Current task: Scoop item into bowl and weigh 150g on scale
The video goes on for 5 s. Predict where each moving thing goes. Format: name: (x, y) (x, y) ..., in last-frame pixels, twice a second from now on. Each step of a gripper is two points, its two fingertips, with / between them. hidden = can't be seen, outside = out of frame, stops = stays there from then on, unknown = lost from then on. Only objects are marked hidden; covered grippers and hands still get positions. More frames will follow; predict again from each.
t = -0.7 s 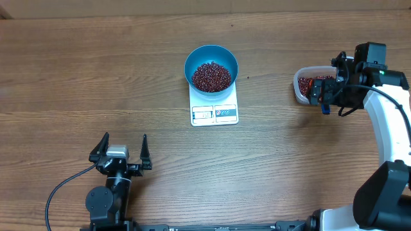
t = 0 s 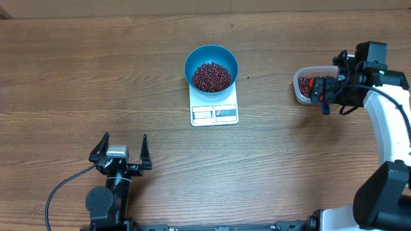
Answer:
robot's right gripper: (311, 93)/(342, 96) (316, 79)/(349, 80) (305, 64)/(340, 60) (297, 114)/(330, 108) (295, 125)/(327, 120) (292, 132)/(325, 125) stops

